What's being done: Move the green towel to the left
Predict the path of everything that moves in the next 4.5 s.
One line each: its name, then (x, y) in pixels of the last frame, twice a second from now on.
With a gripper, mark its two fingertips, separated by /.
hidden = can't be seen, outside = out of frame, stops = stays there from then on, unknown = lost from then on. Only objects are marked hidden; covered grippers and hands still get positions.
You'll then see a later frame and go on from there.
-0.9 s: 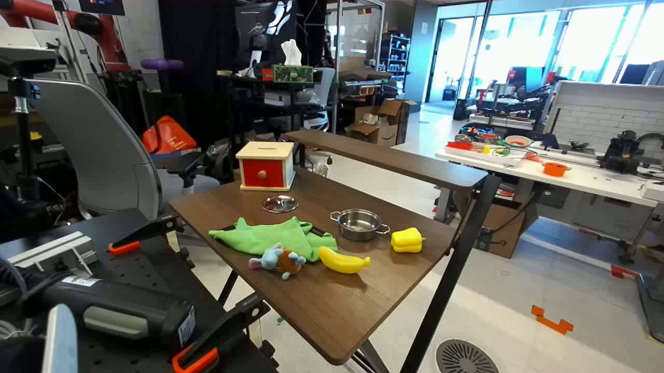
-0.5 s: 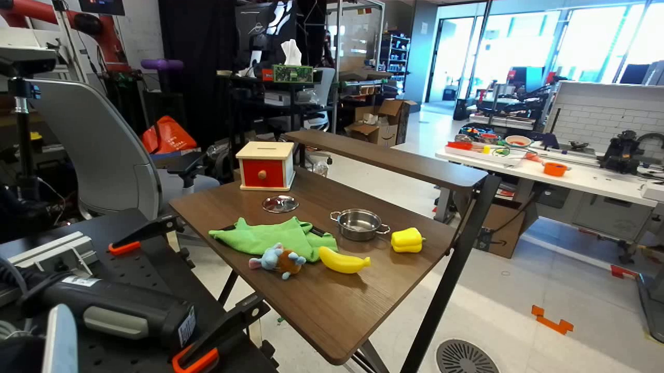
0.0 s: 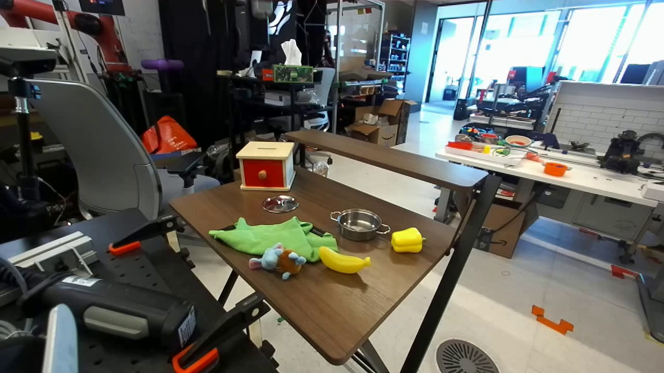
green towel: (273, 238) (273, 238) (273, 238) (273, 238) (270, 239) (258, 233) (237, 217) (225, 207) (210, 200) (202, 197)
gripper: (257, 39)/(220, 33) (271, 160)/(237, 145) (293, 217)/(262, 202) (302, 241)/(272, 225) (290, 257)/(260, 243) (280, 256)/(250, 246) (262, 234)/(232, 228) (250, 222)/(221, 217) (236, 215)/(207, 210) (224, 212)/(196, 208)

